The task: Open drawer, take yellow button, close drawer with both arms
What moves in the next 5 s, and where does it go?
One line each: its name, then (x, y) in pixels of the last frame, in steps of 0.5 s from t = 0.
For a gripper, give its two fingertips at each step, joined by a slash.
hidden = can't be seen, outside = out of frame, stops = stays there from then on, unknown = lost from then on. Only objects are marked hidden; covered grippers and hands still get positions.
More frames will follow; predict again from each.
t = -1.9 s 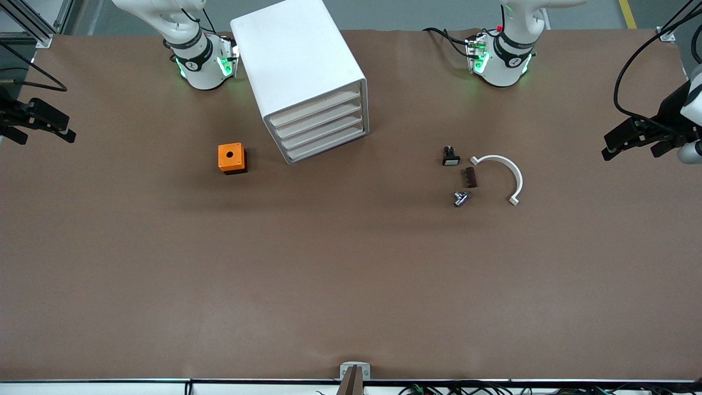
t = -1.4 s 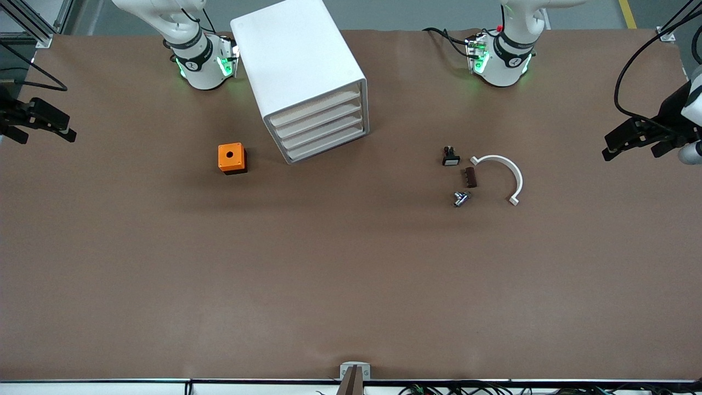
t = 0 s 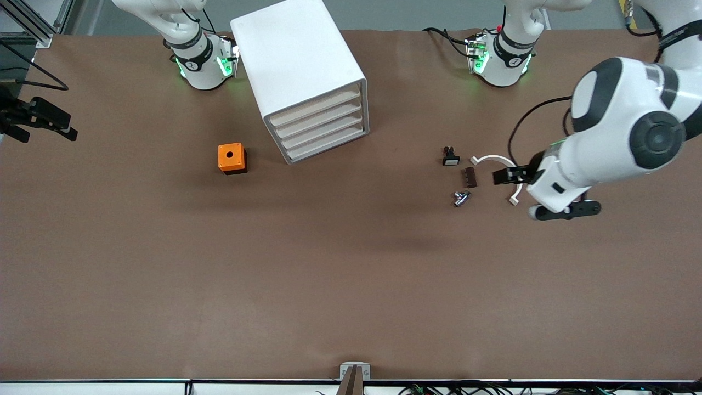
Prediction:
white cabinet drawer: (299, 63) (299, 63) (299, 63) (299, 63) (299, 63) (299, 63) (299, 63) (299, 63) (304, 73) (308, 84) (313, 97)
robot's left gripper: (497, 181)/(533, 177) (424, 175)/(452, 156) (385, 168)/(401, 137) (372, 146)/(378, 117) (362, 143)/(361, 122) (347, 122)/(346, 110) (345, 106)/(344, 95) (341, 90)/(341, 84) (342, 90)/(342, 88) (350, 102)/(349, 100) (364, 127)/(364, 125)
robot's right gripper: (30, 138)/(74, 136) (30, 138)/(74, 136) (30, 138)/(74, 136) (30, 138)/(74, 136) (31, 137)/(75, 135) (29, 136)/(73, 135) (28, 138)/(72, 137) (33, 142)/(77, 140) (26, 142)/(70, 142) (45, 169)/(85, 169) (69, 169)/(106, 175)

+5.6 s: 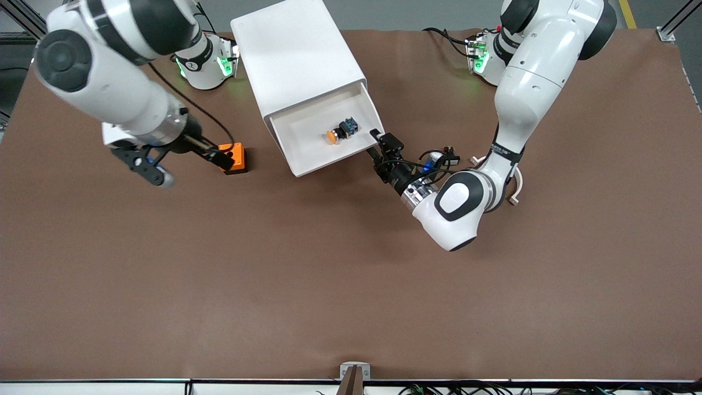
white cabinet drawer: (320, 114) (320, 114) (320, 114) (320, 114) (320, 114) (320, 114) (320, 114) (319, 110) (315, 100) (310, 89) (305, 75)
yellow button with dark body: (342, 131) (342, 131) (342, 131) (342, 131) (320, 141) (265, 166) (209, 192) (163, 213) (133, 228) (120, 237) (124, 238)
robot's left gripper: (368, 147)/(371, 131) (369, 169)/(387, 141) (381, 199)/(404, 176) (403, 220)/(430, 202) (415, 229)/(444, 212) (389, 230)/(418, 211) (360, 208)/(389, 192) (339, 185)/(368, 170) (327, 162)/(356, 148) (317, 146)/(345, 131) (310, 133)/(337, 117)
robot's right gripper: (202, 143)/(232, 164) (271, 126)/(299, 147) (321, 117)/(345, 137) (335, 121)/(355, 137) (336, 128)/(347, 137) (288, 145)/(301, 154) (210, 178)/(225, 184) (158, 207)/(173, 211) (128, 224)/(142, 225) (115, 232)/(128, 232) (122, 233)/(135, 234)

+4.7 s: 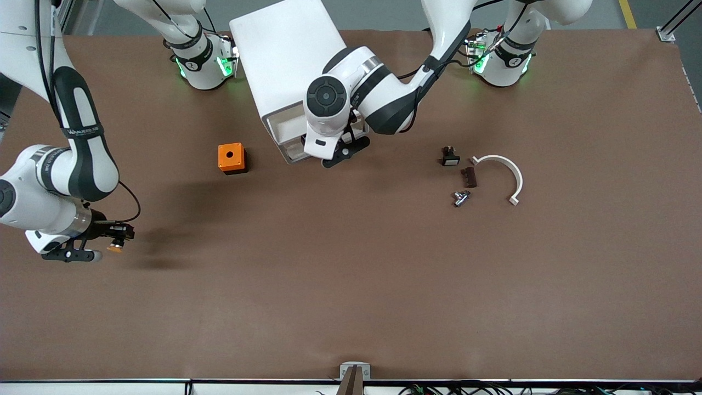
white cabinet drawer: (308, 84) (304, 72) (302, 68) stops
robot's left gripper: (315, 142)/(342, 127) (308, 128)/(334, 113) (305, 125)/(331, 109) (306, 128)/(332, 111) (330, 161)/(358, 142) (388, 175)/(420, 155) (476, 163)/(512, 146) (539, 162)/(578, 149) (574, 164)/(614, 157) (577, 162)/(616, 157) (581, 134)/(621, 130)
robot's right gripper: (116, 234)/(130, 235) (123, 233)/(136, 234) (118, 235)/(131, 235) (115, 237)/(136, 236) (97, 226)/(128, 225) (77, 194)/(114, 196) (54, 176)/(94, 177) (38, 168)/(80, 169) (23, 163)/(65, 165) (41, 155)/(84, 156) (32, 141)/(75, 141)

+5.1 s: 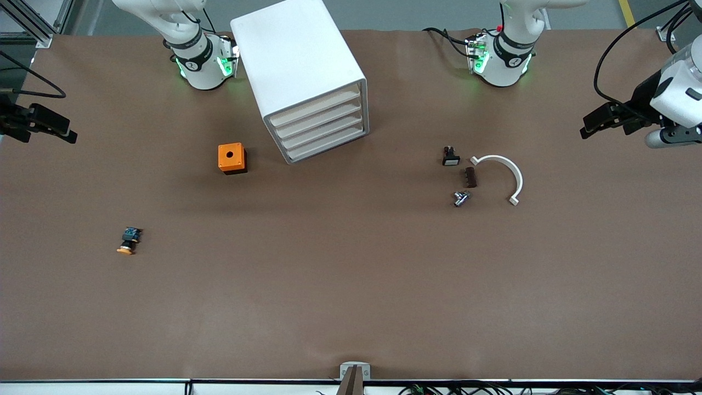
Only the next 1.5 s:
robot's left gripper: (583, 136)/(622, 132) (590, 152)/(632, 148) (597, 151)/(639, 148) (603, 161)/(647, 159)

